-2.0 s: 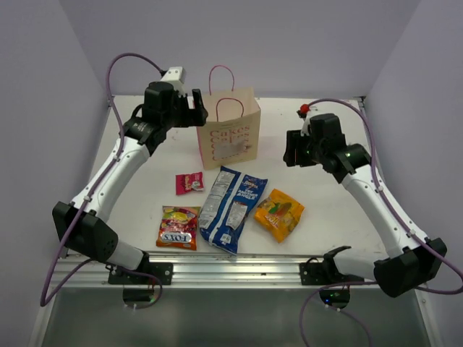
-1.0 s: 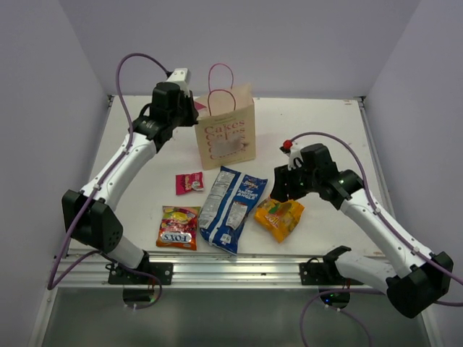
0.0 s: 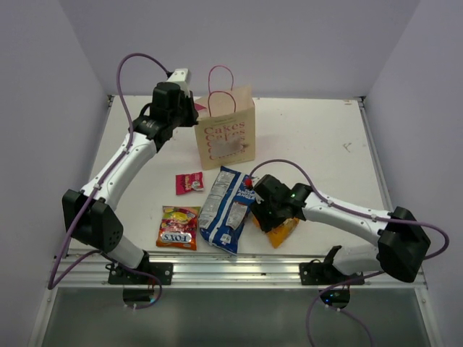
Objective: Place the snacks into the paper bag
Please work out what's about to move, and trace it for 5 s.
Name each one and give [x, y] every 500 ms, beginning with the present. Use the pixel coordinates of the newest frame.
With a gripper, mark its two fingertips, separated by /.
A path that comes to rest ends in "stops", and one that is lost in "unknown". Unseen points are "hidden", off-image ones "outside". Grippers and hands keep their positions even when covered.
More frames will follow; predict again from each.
orange snack pouch: [276, 220] [279, 176] [272, 101] [238, 78] [224, 47] [217, 79] [229, 96] [233, 108] hidden hidden hidden
robot's left gripper: [198, 114]/[198, 114] [199, 114]/[199, 114] [201, 114]/[201, 114] [203, 116]/[203, 116] [204, 117]/[204, 117] [204, 119]/[204, 119] [204, 119]/[204, 119] [201, 119]/[201, 119] [194, 120]/[194, 120] stops
robot's right gripper: [262, 228]/[270, 222] [275, 186]/[275, 186] [275, 91]/[275, 91] [225, 68]/[225, 68] [221, 31]/[221, 31] [214, 61]/[214, 61] [229, 83]/[229, 83] [215, 93]/[229, 90] [230, 99]/[256, 92] [236, 186]/[257, 182] [234, 197]/[257, 196]

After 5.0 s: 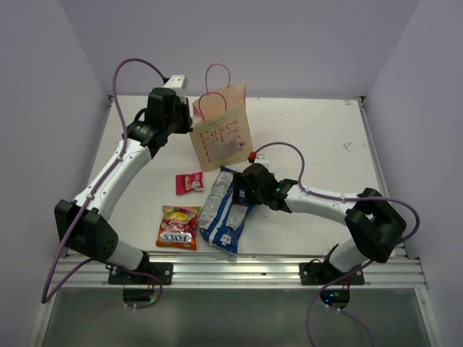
paper bag with pink handles: [221, 128] [221, 128] [221, 129] [224, 130] [224, 131] [222, 134] [221, 135] [220, 137] [220, 139] stops
blue chip bag: [229, 209] [227, 206] [262, 151] [260, 58] [244, 41] [228, 44] [219, 57] [228, 73] [233, 96] [219, 106] [218, 107]
robot's left gripper: [192, 121]/[192, 121] [191, 121]/[191, 121] [194, 122]/[194, 122] [199, 125]/[199, 125] [199, 126]/[199, 126] [199, 126]/[199, 126] [199, 127]/[199, 127] [194, 125]/[194, 125] stops
robot's right gripper: [233, 198]/[256, 197] [234, 200]/[237, 200] [265, 138]/[266, 138] [263, 53]/[265, 53] [246, 35]/[248, 34] [228, 46]/[229, 46] [217, 58]/[219, 58] [231, 73]/[233, 72] [235, 95]/[236, 94] [207, 123]/[223, 111] [236, 103]/[264, 89]

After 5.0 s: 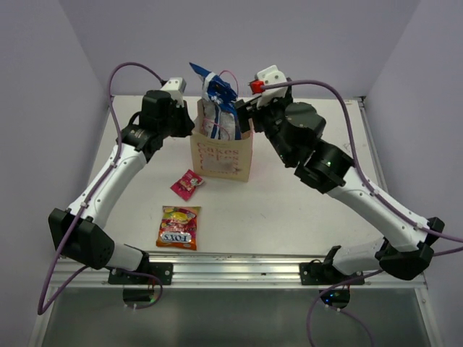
blue chip bag: [218, 107] [219, 108] [219, 109] [219, 109] [219, 109] [219, 109] [219, 110] [219, 111] [221, 119] [223, 119] [227, 118]
Fox's candy bag: [178, 228] [178, 228] [178, 226] [178, 221] [181, 217] [199, 185] [256, 81] [225, 63] [211, 112] [215, 136] [216, 137]
robot's right gripper: [237, 103]/[264, 89] [190, 202]/[203, 183] [182, 249]/[193, 225] [180, 231]/[192, 208] [185, 230]/[187, 228] [209, 194]/[210, 193] [251, 90]/[252, 90] [220, 77]/[221, 77] [216, 126]/[217, 125] [225, 143]/[227, 142] [215, 117]/[237, 100]

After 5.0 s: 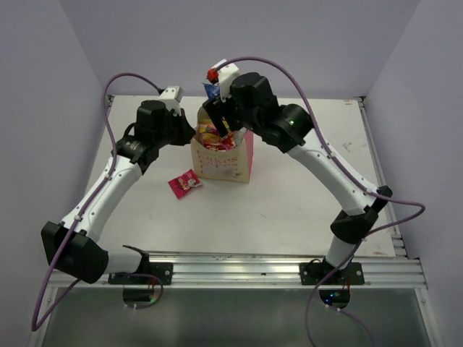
small pink snack packet: [184, 184] [184, 184] [184, 184] hidden [184, 189] [178, 191] [184, 191] [188, 183] [217, 103] [218, 89] [216, 131]
robot's right gripper: [215, 120]/[235, 104] [186, 206]/[197, 184] [175, 220]/[184, 198] [174, 194]/[185, 176] [180, 194]/[193, 178] [175, 199]/[188, 184] [188, 194]/[190, 192] [193, 184]/[193, 183] [225, 105]/[225, 104] [227, 89]/[228, 88] [226, 130]/[227, 130]

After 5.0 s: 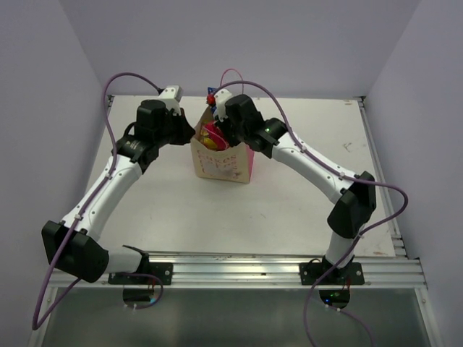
paper bag with pink handles: [223, 143] [220, 138] [220, 138] [221, 139] [221, 139] [222, 138] [217, 144] [233, 179] [262, 195] [258, 198] [245, 198]
blue chip bag: [230, 121] hidden hidden [222, 115] [222, 116] [221, 116] [215, 119] [217, 159] [243, 189] [237, 195] [227, 196]
Fox's candy bag: [216, 140] [211, 137] [213, 139] [211, 142] hidden hidden hidden hidden [263, 215] [262, 212] [255, 207]
small pink snack packet: [216, 134] [206, 132] [208, 129] hidden hidden hidden hidden hidden [272, 218] [273, 215] [264, 207]
robot's left gripper: [194, 131]/[194, 131] [192, 133]/[192, 133] [192, 133]/[192, 133] [194, 129]/[194, 129] [194, 128]/[194, 128] [195, 128]/[195, 128] [182, 130]/[182, 130] [175, 154]/[175, 154] [189, 178]/[189, 178] [186, 167]/[186, 167] [185, 164]/[185, 164]
robot's right gripper: [227, 134]/[227, 133] [213, 132]/[214, 132] [217, 127]/[221, 124] [229, 96]/[253, 86] [239, 110]/[258, 104] [246, 122]/[253, 119] [245, 128]/[245, 128] [256, 157]/[256, 157] [273, 179]/[273, 179] [254, 179]/[254, 179] [240, 172]/[240, 172]

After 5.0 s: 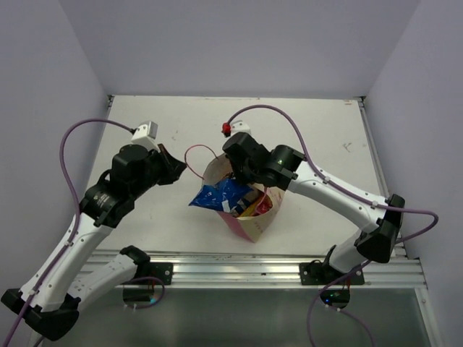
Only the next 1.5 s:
blue chip bag: [227, 196] [238, 179] stops
Fox's candy bag: [255, 207] [261, 198] stops
robot's left gripper: [185, 164]/[185, 164] [187, 162]/[187, 162] [193, 157]/[193, 157] [193, 141]/[193, 141]
robot's right gripper: [240, 172]/[240, 172] [261, 153]/[262, 153] [282, 145]/[302, 141] [305, 133]/[331, 132]

